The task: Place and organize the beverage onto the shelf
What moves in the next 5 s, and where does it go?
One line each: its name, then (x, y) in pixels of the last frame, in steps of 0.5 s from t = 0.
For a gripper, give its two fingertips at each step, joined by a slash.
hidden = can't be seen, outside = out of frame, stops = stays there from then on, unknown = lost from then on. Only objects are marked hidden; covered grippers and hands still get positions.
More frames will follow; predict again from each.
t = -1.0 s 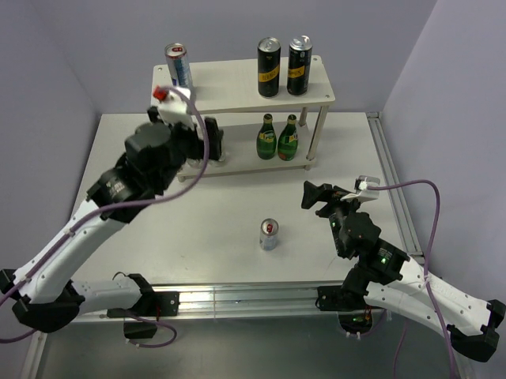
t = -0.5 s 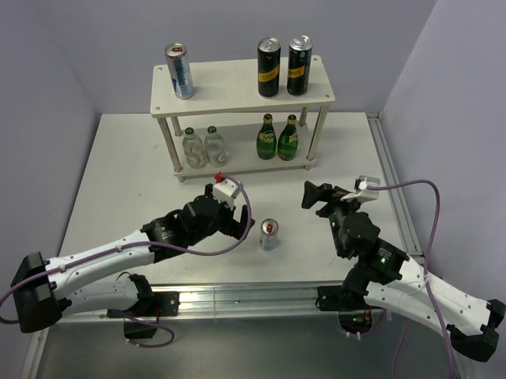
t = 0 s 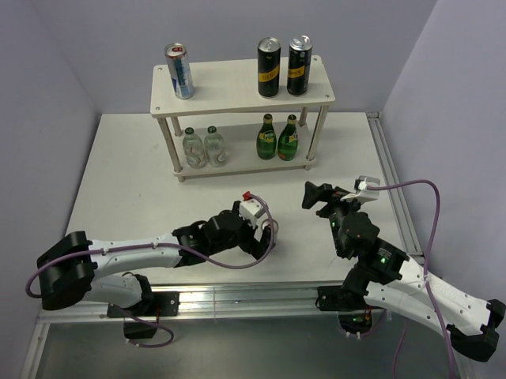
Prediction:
silver and blue Red Bull can: (269, 235) (269, 235) hidden hidden hidden hidden hidden hidden (208, 69) stops
robot's left gripper: (256, 226)/(275, 244) (263, 226)/(282, 240) (262, 217)/(276, 225) (239, 119)/(259, 123) (215, 76)/(234, 78) (204, 73)/(223, 74) (194, 71)/(224, 72) (196, 82)/(225, 83) (197, 137)/(229, 140) (161, 172)/(194, 172) (160, 170)/(194, 170)
robot's right gripper: (307, 182)/(335, 187) (306, 182)/(334, 187) (306, 182)/(334, 187) (310, 181)/(337, 187) (311, 182)/(338, 187) (312, 182)/(339, 188) (312, 182)/(339, 188) (312, 182)/(339, 188) (311, 182)/(339, 188) (302, 151)/(333, 154) (326, 143)/(358, 147)

